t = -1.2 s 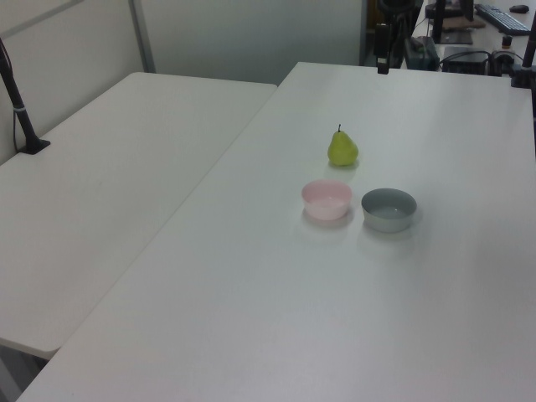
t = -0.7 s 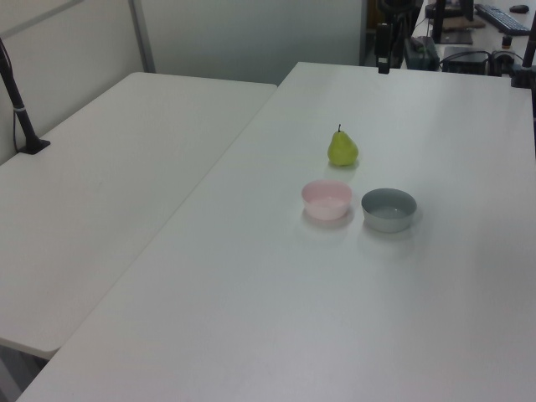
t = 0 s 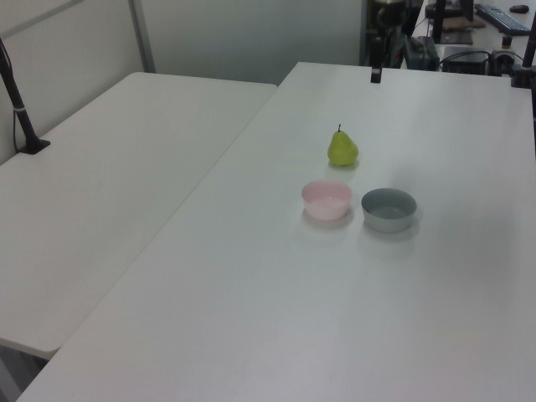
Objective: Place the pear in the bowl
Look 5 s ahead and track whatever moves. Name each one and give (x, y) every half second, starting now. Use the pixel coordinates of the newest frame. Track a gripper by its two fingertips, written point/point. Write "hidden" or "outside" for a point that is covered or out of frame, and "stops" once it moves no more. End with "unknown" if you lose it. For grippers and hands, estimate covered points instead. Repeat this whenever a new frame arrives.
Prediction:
green pear: (343, 149) (343, 149) (343, 149) (344, 135) (347, 117) (348, 105) (337, 137) (332, 166) (330, 188) (332, 193) (332, 193)
gripper: (385, 68)/(377, 82) (364, 107)/(354, 122) (352, 134)/(342, 151) (348, 147)/(341, 162) (351, 121)/(343, 135) (363, 90)/(355, 103) (344, 130)/(336, 147) (337, 173)/(329, 190) (335, 184)/(327, 201) (335, 179)/(324, 200) (331, 162)/(320, 183)

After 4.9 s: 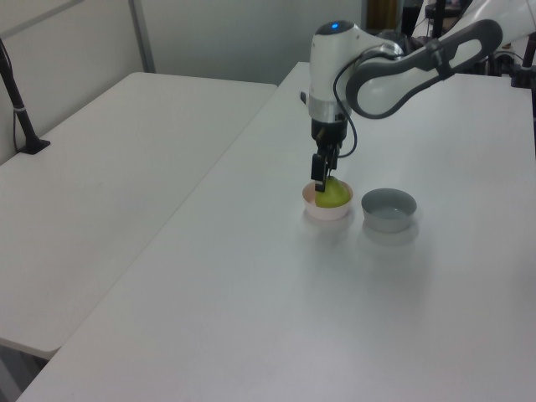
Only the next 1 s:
gripper: (331, 169)/(320, 190) (357, 108)/(343, 126) (394, 61)/(380, 77)

